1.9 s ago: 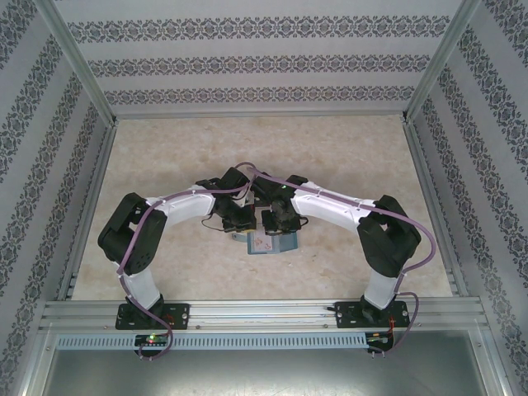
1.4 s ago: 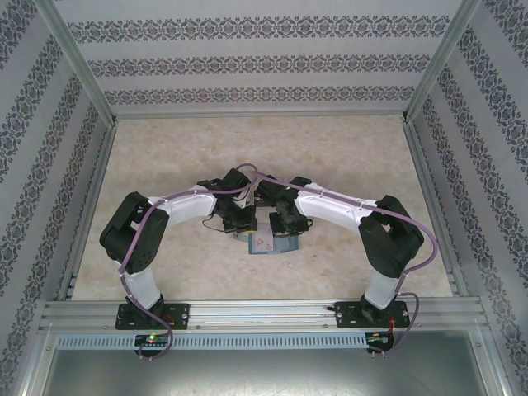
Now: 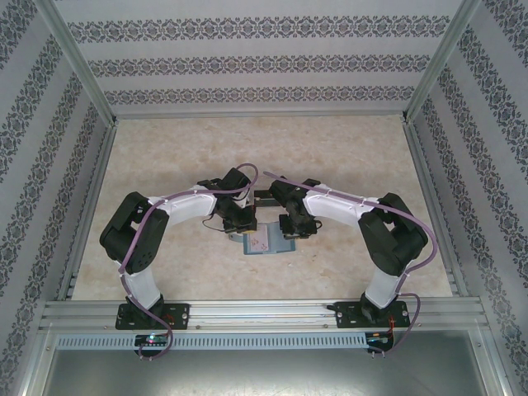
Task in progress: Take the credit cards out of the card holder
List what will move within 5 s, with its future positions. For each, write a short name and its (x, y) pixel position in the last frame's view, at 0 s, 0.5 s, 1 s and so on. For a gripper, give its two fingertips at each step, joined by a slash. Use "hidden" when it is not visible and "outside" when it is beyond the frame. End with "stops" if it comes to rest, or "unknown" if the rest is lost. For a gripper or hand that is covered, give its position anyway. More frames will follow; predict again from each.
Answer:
robot's right gripper: (289, 240)/(294, 239) (280, 232)/(286, 233) (261, 234)/(266, 235) (259, 236)/(264, 237) (260, 237)/(267, 238) (263, 237)/(271, 238) stops

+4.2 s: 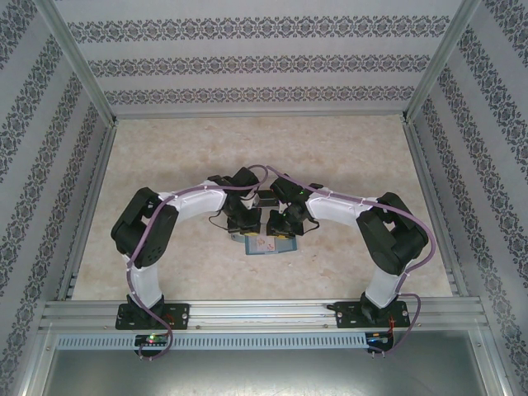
white floral credit card: (266, 238) (266, 238) (266, 238) (266, 238) (266, 238) (264, 236) (275, 235) (280, 235) (277, 234) (276, 234) (280, 229)
robot's left gripper: (260, 234)/(260, 234) (259, 236)/(259, 236) (259, 236)/(259, 236) (259, 236)/(259, 236) (259, 236)/(259, 236) (259, 236)/(259, 236) (259, 236)/(259, 236) (259, 236)/(260, 236) (259, 236)/(259, 236) (259, 235)/(259, 235) (256, 224)/(256, 224)
robot's right gripper: (268, 237)/(274, 238) (265, 235)/(271, 237) (266, 236)/(273, 238) (266, 236)/(274, 237) (265, 237)/(271, 239) (267, 234)/(268, 234) (279, 233)/(279, 233) (282, 232)/(282, 232) (273, 232)/(276, 233) (274, 232)/(275, 232) (278, 226)/(279, 226)

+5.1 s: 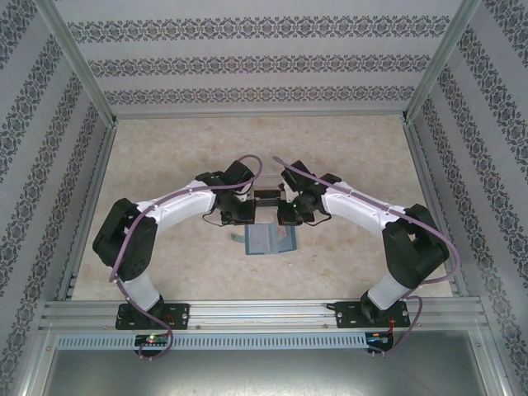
white floral credit card: (281, 228) (285, 219) (280, 201) (275, 183) (272, 178) (270, 181) (267, 184) (267, 185) (267, 185) (267, 185) hidden
robot's left gripper: (254, 223)/(254, 223) (239, 227)/(239, 227) (235, 227)/(235, 227) (228, 223)/(228, 223) (224, 220)/(224, 220) (224, 221)/(224, 221) (224, 219)/(224, 219) (230, 217)/(230, 217) (241, 216)/(241, 216) (252, 223)/(252, 223) (253, 236)/(253, 236)
robot's right gripper: (279, 224)/(279, 224) (279, 214)/(280, 214) (276, 189)/(276, 189) (268, 180)/(268, 179) (266, 180)/(266, 180) (266, 189)/(266, 187) (267, 187)/(267, 183) (269, 177)/(270, 172) (272, 187)/(273, 185) (264, 203)/(265, 203) (261, 226)/(265, 227)

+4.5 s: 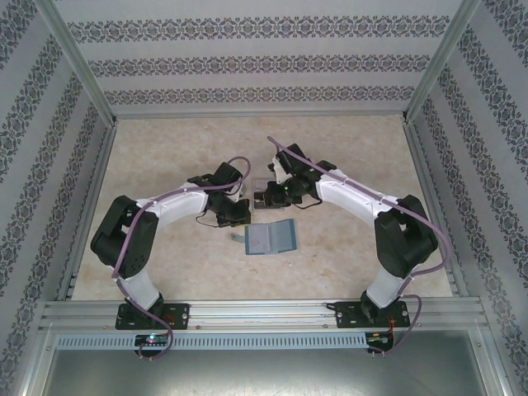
robot's left gripper: (252, 224)/(252, 224) (252, 236)/(252, 236) stops
robot's right gripper: (264, 204)/(265, 204) (261, 226)/(264, 227) (255, 236)/(259, 237) (254, 239)/(259, 240) (257, 240)/(265, 241) (257, 241)/(270, 242) (256, 242)/(270, 242) (262, 242)/(270, 242) (267, 240)/(270, 240) (271, 240)/(273, 240) (278, 240)/(282, 239)

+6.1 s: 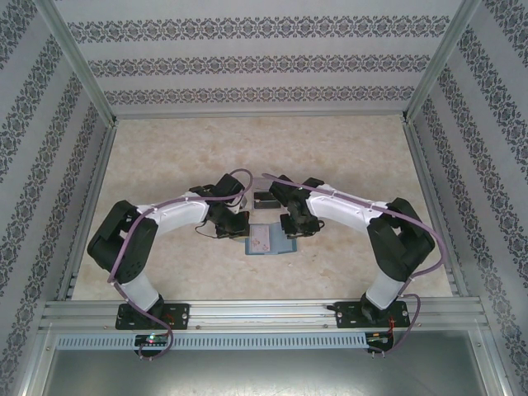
robot's right gripper: (291, 238)/(297, 237) (270, 233)/(275, 233) (261, 235)/(266, 236) (261, 237)/(266, 238) (261, 238)/(266, 239) (263, 239)/(269, 239) (265, 236)/(271, 237) (266, 239)/(272, 240) (265, 239)/(270, 240) (264, 239)/(268, 240) (266, 236)/(267, 236)

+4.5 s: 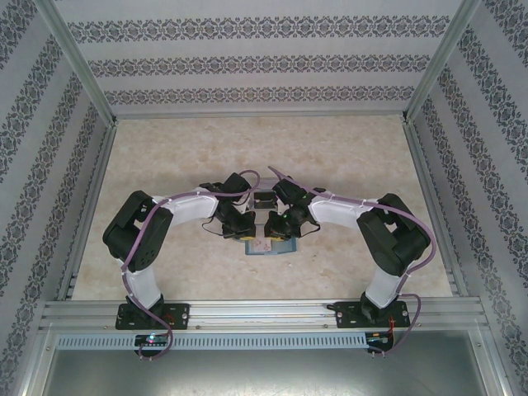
white floral credit card: (262, 238) (262, 237) (273, 237) (279, 236) (279, 236) (278, 236) (276, 235) (278, 231) (280, 218) (280, 197) (289, 181)
robot's left gripper: (256, 238)/(256, 238) (256, 238)/(256, 238) (256, 238)/(256, 238) (256, 238)/(256, 238) (256, 238)/(256, 238) (256, 238)/(256, 238) (256, 238)/(256, 238) (253, 233)/(253, 233) (245, 228)/(245, 228) (240, 231)/(240, 231) (235, 231)/(235, 231)
robot's right gripper: (264, 239)/(268, 240) (266, 236)/(267, 236) (281, 236)/(281, 236) (283, 234)/(284, 234) (279, 235)/(282, 235) (275, 237)/(279, 238) (274, 236)/(276, 236) (277, 228)/(278, 228) (281, 213)/(281, 213) (286, 200)/(286, 200) (284, 187)/(284, 186)

